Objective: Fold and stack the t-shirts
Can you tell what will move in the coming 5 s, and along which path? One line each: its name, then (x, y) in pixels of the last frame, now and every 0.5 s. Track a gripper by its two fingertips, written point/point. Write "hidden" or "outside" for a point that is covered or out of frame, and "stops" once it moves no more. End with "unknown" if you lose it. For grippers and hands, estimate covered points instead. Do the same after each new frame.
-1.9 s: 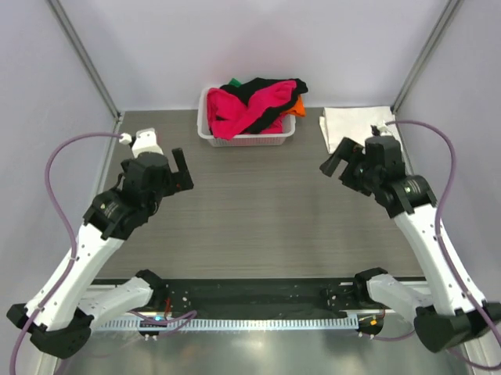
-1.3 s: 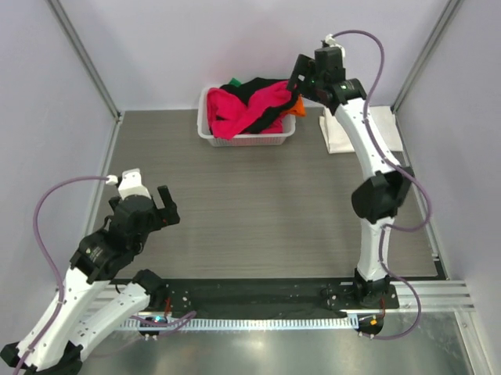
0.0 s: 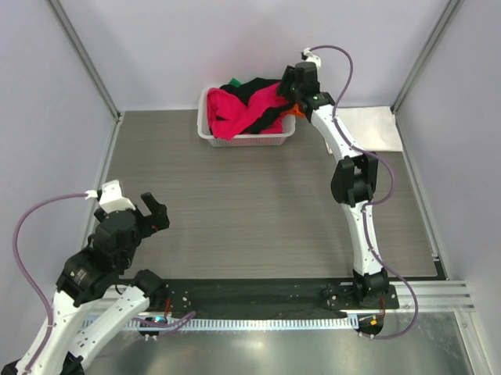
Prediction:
red t-shirt: (247, 109) (247, 109) (243, 108) (258, 77) (318, 215) (319, 220) stops
white laundry basket with clothes: (247, 116) (247, 116) (247, 116) (247, 116) (247, 116) (247, 116) (226, 123) (148, 152) (126, 147) (121, 132) (121, 131)
robot's left gripper: (135, 214)/(164, 205) (134, 214)/(163, 205) (133, 214)/(162, 204) (133, 214)/(162, 204) (149, 191)/(179, 183) (180, 128)/(204, 122) (200, 132)/(202, 131) (118, 194)/(120, 190) (123, 195)/(122, 192) (127, 169)/(124, 145) (131, 181)/(142, 157)
robot's right gripper: (277, 89)/(289, 93) (282, 96)/(291, 99) (270, 84)/(270, 84) (296, 6)/(296, 6) (335, 141)/(359, 158) (328, 169)/(353, 184) (324, 175)/(349, 189) (325, 178)/(349, 192) (323, 187)/(348, 201) (326, 191)/(352, 204) (347, 199)/(371, 217)

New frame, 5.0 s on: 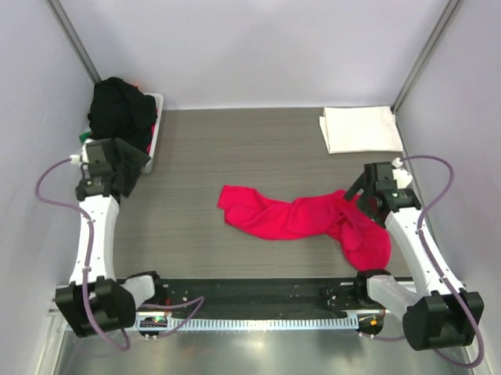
red t-shirt: (319, 221) (319, 221) (319, 221) (319, 221) (306, 220) (287, 219) (279, 192) (270, 165) (283, 206) stops
robot's left gripper: (135, 181)/(147, 158) (195, 219)/(211, 210) (212, 208)/(224, 201) (223, 203)/(223, 203) (196, 184)/(196, 184) (189, 196)/(189, 196) (174, 155)/(174, 155) (148, 179)/(148, 179) (159, 202)/(159, 202) (163, 209)/(163, 209) (165, 207)/(165, 207)
robot's right gripper: (350, 200)/(374, 218) (349, 208)/(369, 228) (350, 206)/(370, 226) (357, 205)/(376, 226) (359, 196)/(375, 215) (351, 194)/(356, 201) (347, 122)/(348, 122) (358, 171)/(367, 174) (337, 182)/(354, 197) (285, 124)/(304, 130) (267, 133)/(284, 135)

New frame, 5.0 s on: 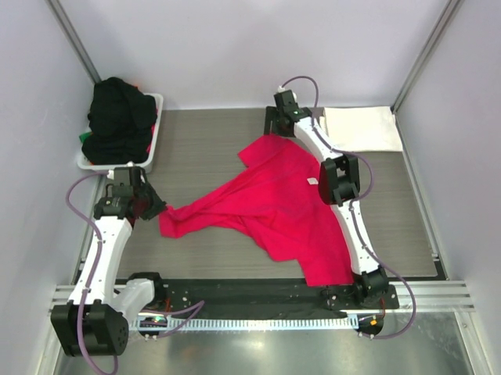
red t-shirt: (283, 209) (283, 209) (283, 209) (283, 209) (272, 171) (284, 181) (274, 231) (249, 225) (253, 215) stops
robot's left gripper: (165, 207)/(165, 207) (166, 205)/(166, 205) (166, 205)/(166, 205) (165, 205)/(165, 205) (142, 149)/(142, 149) (101, 136)/(101, 136) (54, 143)/(54, 143) (137, 137)/(137, 137) (144, 170)/(161, 152) (144, 192)/(163, 174) (165, 192)/(182, 177)
robot's right gripper: (267, 133)/(284, 135) (264, 131)/(280, 131) (267, 134)/(272, 133) (274, 136)/(274, 136) (328, 62)/(328, 62) (436, 103)/(436, 103) outside (329, 70)/(329, 70) (300, 104)/(325, 106) (298, 146)/(323, 152) (291, 162)/(315, 167)

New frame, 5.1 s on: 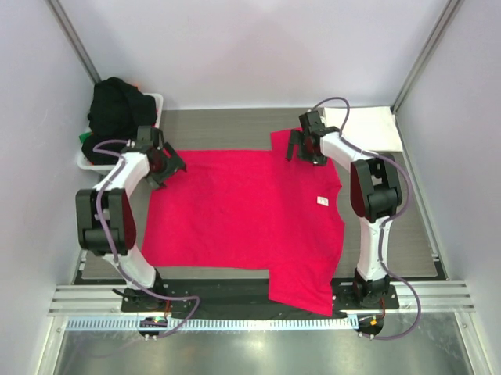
red t-shirt: (254, 214) (257, 202) (255, 188) (254, 185) (254, 185) (254, 185) (254, 185) (254, 185) (254, 185) (253, 185) (251, 181)
robot's left gripper: (167, 185)/(184, 171) (181, 171)/(196, 158) (184, 148)/(198, 135) (176, 148)/(192, 133) (143, 205)/(160, 185) (150, 238)/(156, 220) (149, 239)/(154, 225) (149, 226)/(149, 226) (149, 225)/(149, 225) (149, 226)/(149, 226) (146, 215)/(146, 215)
robot's right gripper: (291, 160)/(314, 164) (289, 143)/(311, 147) (288, 131)/(309, 137) (282, 120)/(303, 126) (308, 143)/(333, 154) (324, 219)/(347, 235) (327, 224)/(349, 241) (324, 233)/(345, 249) (307, 257)/(328, 267) (315, 268)/(316, 269) (309, 233)/(309, 233)

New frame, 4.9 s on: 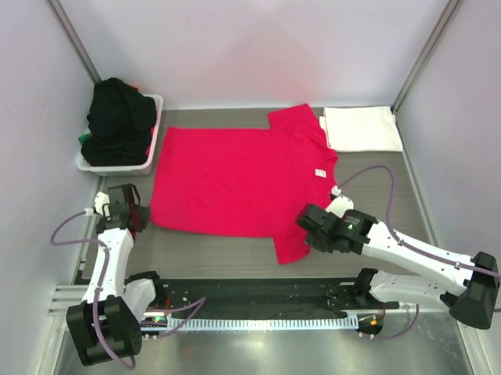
red t-shirt: (251, 183) (251, 169) (251, 163) (252, 161) (252, 161) (252, 161) (252, 161) (252, 161) (252, 164) (255, 185) (256, 195)
robot's left gripper: (146, 217)/(146, 217) (149, 201)/(149, 201) (149, 186)/(149, 186) (156, 177)/(156, 177) (155, 175)/(157, 174) (141, 177)/(158, 162) (152, 211)/(165, 197) (155, 204)/(162, 195) (157, 192)/(157, 192) (150, 203)/(150, 203) (152, 234)/(154, 229)
robot's right gripper: (310, 241)/(310, 241) (321, 182)/(321, 182) (322, 154)/(322, 154) (327, 151)/(327, 151) (320, 144)/(324, 145) (329, 152)/(352, 163) (325, 195)/(343, 207) (327, 195)/(335, 200) (334, 186)/(335, 187) (347, 205)/(348, 205) (339, 230)/(348, 239)

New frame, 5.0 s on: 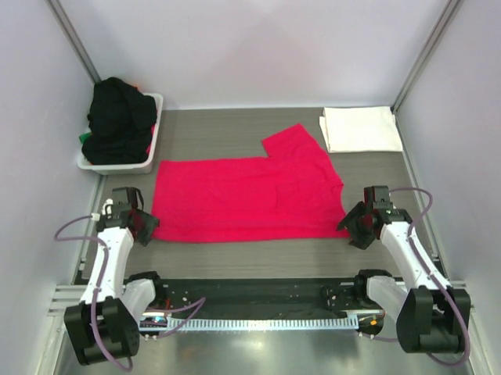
robot's left gripper: (150, 238)/(156, 226) (133, 223)/(149, 198) (135, 220)/(156, 200) (136, 217)/(157, 197) (136, 216)/(157, 196) (137, 214)/(158, 194) (149, 157)/(170, 141) (171, 156)/(188, 148) (173, 159)/(187, 153) (179, 157)/(180, 156) (170, 153)/(170, 153)
robot's right gripper: (337, 229)/(351, 243) (339, 187)/(360, 206) (304, 113)/(324, 120) (295, 123)/(312, 127) (292, 126)/(299, 127) (300, 129)/(300, 129) (330, 116)/(330, 116) (338, 131)/(338, 131) (335, 138)/(335, 138) (333, 138)/(333, 138) (324, 138)/(324, 138)

